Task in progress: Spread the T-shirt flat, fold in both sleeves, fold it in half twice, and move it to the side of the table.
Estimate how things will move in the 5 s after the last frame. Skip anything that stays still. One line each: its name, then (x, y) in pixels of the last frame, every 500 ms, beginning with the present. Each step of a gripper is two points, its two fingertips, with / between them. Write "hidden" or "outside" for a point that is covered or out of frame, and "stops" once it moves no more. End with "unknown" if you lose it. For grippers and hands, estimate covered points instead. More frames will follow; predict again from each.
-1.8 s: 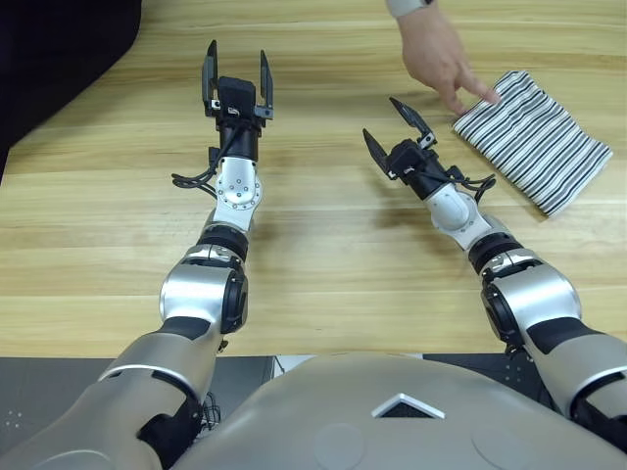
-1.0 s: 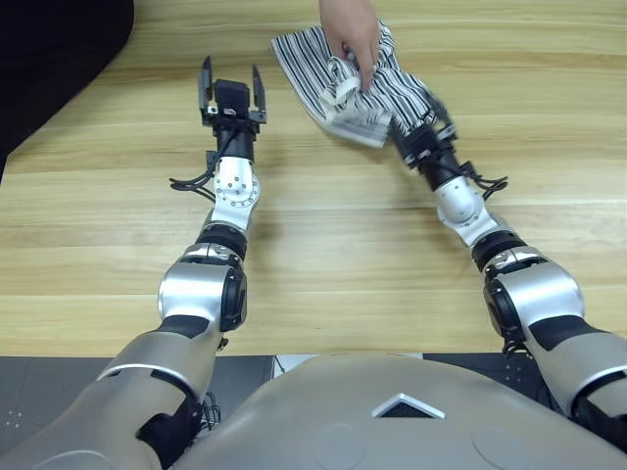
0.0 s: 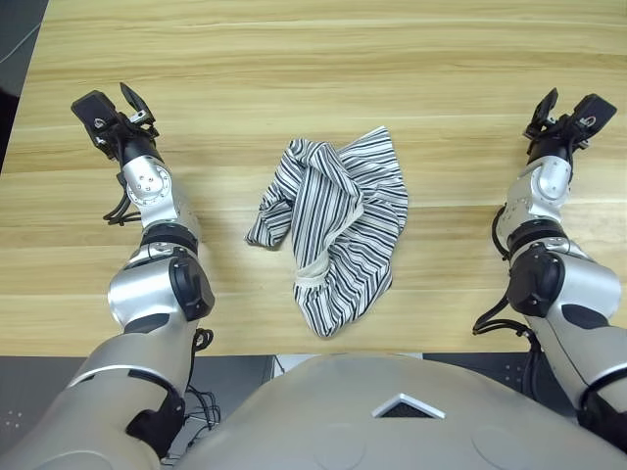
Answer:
black and white striped T-shirt: (338, 225) (338, 225) (338, 225) (338, 225) (338, 222) (339, 218) (348, 204) (374, 193) (396, 184) stops
left gripper: (114, 105)/(121, 82) (118, 105)/(125, 82) (122, 104)/(131, 82) (142, 99)/(156, 77) (155, 90)/(171, 68) (168, 81)/(186, 59) (180, 69)/(201, 45) (174, 70)/(194, 48) (167, 72)/(187, 50) (159, 75)/(178, 52) (152, 77)/(170, 54)
right gripper: (555, 87)/(561, 108) (548, 85)/(555, 106) (545, 85)/(553, 106) (545, 83)/(554, 104) (482, 137)/(489, 139) (420, 190)/(425, 174) (380, 217)/(384, 183) (409, 236)/(414, 199) (432, 253)/(438, 215) (430, 262)/(437, 229) (429, 271)/(436, 242)

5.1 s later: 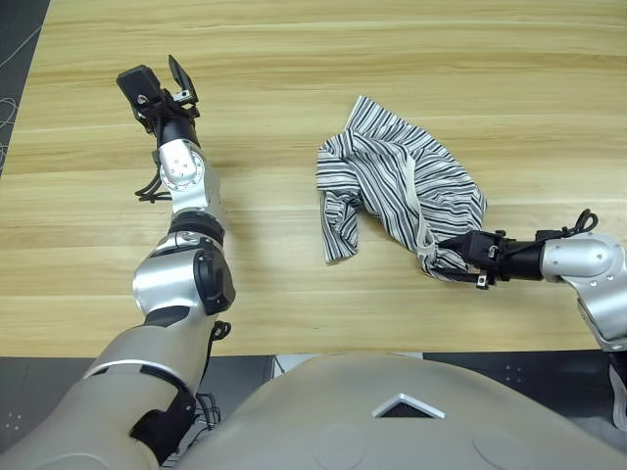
black and white striped T-shirt: (397, 184) (396, 184) (395, 183) (393, 182) (392, 182) (392, 180) (356, 110) (323, 39) hidden (315, 125) (320, 201)
left gripper: (152, 77)/(169, 55) (174, 80)/(191, 65) (285, 96)/(296, 116) (349, 115)/(357, 151) (343, 134)/(351, 154) (343, 130)/(349, 138) (289, 0)/(296, 7) outside outside (207, 175)/(213, 185) (259, 292)/(262, 306)
right gripper: (430, 269)/(437, 245) (431, 259)/(438, 252) (419, 254)/(426, 246) (410, 251)/(417, 243) (408, 251)/(414, 243) (408, 251)/(414, 243) (434, 138)/(440, 129) outside outside (410, 130)/(414, 115) (404, 266)/(402, 253)

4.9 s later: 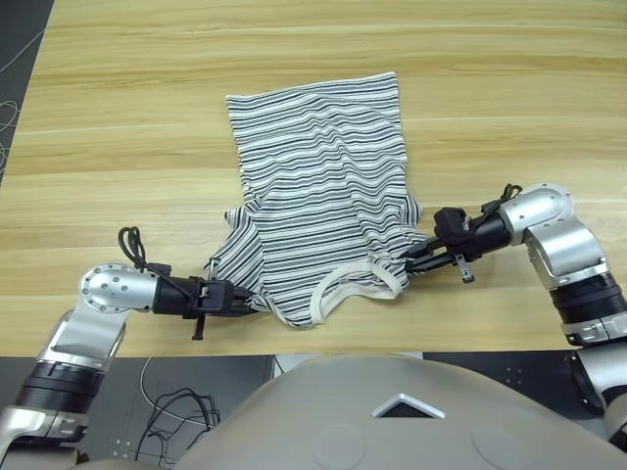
black and white striped T-shirt: (320, 201) (319, 202) (317, 203) (307, 201) (309, 191) (321, 217) (316, 208) (311, 198) (321, 208) (332, 219) (337, 225)
left gripper: (257, 297)/(260, 309) (267, 274)/(269, 290) (278, 251)/(279, 271) (259, 226)/(261, 247) (236, 224)/(238, 248) (293, 285)/(291, 309) (282, 246)/(282, 270) (270, 208)/(273, 231) (281, 226)/(282, 250) (292, 244)/(290, 269) (300, 250)/(297, 276)
right gripper: (404, 269)/(402, 257) (405, 255)/(403, 241) (406, 241)/(405, 225) (391, 245)/(387, 228) (431, 220)/(428, 204) (450, 234)/(444, 215) (412, 246)/(408, 227) (375, 258)/(372, 239) (391, 256)/(387, 237) (407, 255)/(401, 234) (386, 228)/(383, 209)

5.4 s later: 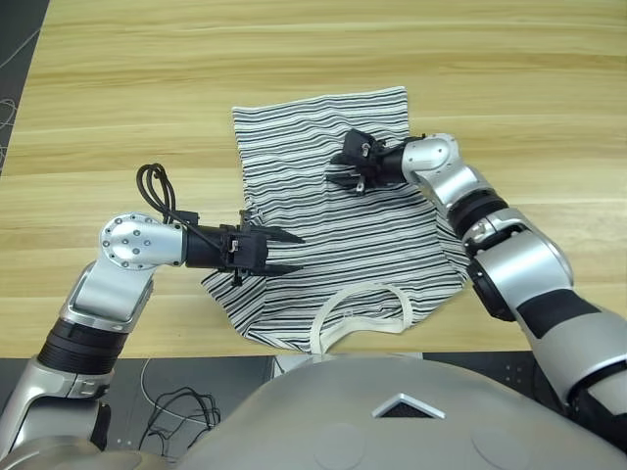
black and white striped T-shirt: (334, 223) (333, 204) (334, 200) (334, 200) (334, 200) (334, 200) (334, 200) (334, 200) (336, 199) (342, 196) (346, 195)
left gripper: (305, 242)/(303, 267) (302, 244)/(300, 271) (221, 249)/(229, 267) (204, 250)/(216, 267) (208, 250)/(222, 267) (213, 250)/(227, 267) (221, 255)/(232, 262) (209, 245)/(217, 249) (227, 225)/(235, 230) (291, 222)/(298, 231) (307, 216)/(313, 228)
right gripper: (325, 177)/(329, 161) (327, 161)/(332, 146) (345, 104)/(349, 79) (347, 94)/(351, 66) (345, 98)/(348, 70) (343, 103)/(346, 73) (340, 108)/(342, 78) (336, 113)/(338, 83) (333, 120)/(334, 91) (330, 128)/(331, 100) (376, 130)/(380, 105)

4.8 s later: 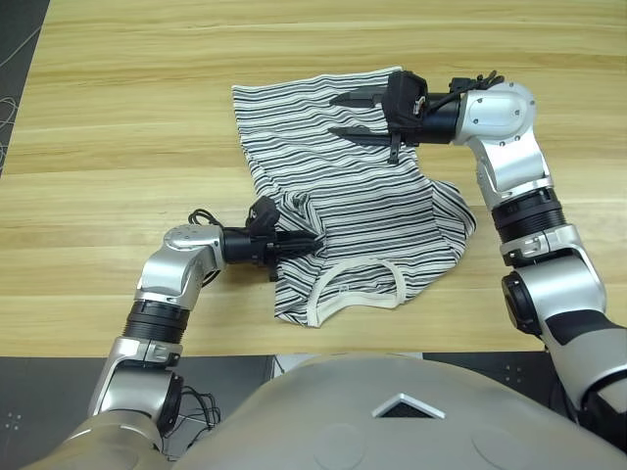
left gripper: (317, 235)/(323, 245) (292, 188)/(298, 203) (256, 145)/(265, 159) (251, 139)/(261, 152) (253, 142)/(263, 154) (256, 144)/(265, 157) (257, 144)/(267, 157) stops
right gripper: (327, 129)/(328, 102) (449, 132)/(457, 109) (469, 197)/(478, 179) (462, 210)/(469, 195) (454, 205)/(460, 194) (446, 200)/(451, 193) (414, 215)/(417, 207) (383, 230)/(384, 220) (374, 226)/(375, 215) (436, 168)/(439, 158) (414, 203)/(413, 192)

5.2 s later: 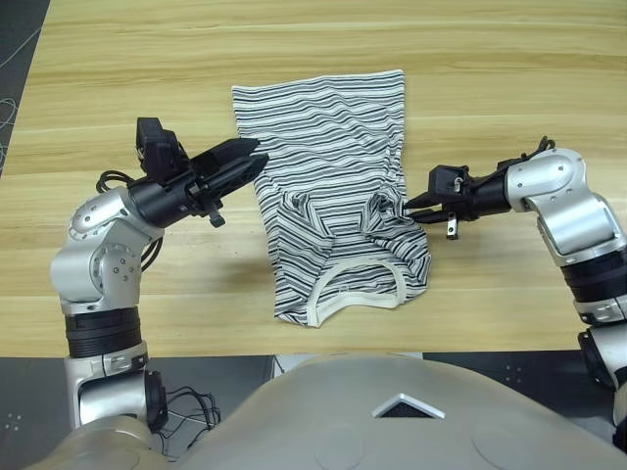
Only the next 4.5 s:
black and white striped T-shirt: (335, 194) (335, 194) (335, 194) (335, 194) (335, 195) (335, 195) (335, 195) (335, 195) (335, 213) (335, 223)
left gripper: (260, 141)/(269, 156) (261, 142)/(269, 157) (261, 133)/(273, 151) (240, 231)/(240, 267) (268, 263)/(263, 294) (286, 272)/(281, 298) (298, 281)/(292, 304) (301, 292)/(297, 300) (292, 305)/(288, 314) (280, 276)/(273, 288)
right gripper: (406, 216)/(403, 206) (390, 241)/(387, 231) (387, 192)/(388, 179) (457, 249)/(447, 220) (444, 275)/(432, 242) (426, 279)/(414, 252) (411, 281)/(400, 262) (410, 283)/(405, 277) (422, 286)/(413, 277) (431, 257)/(422, 247)

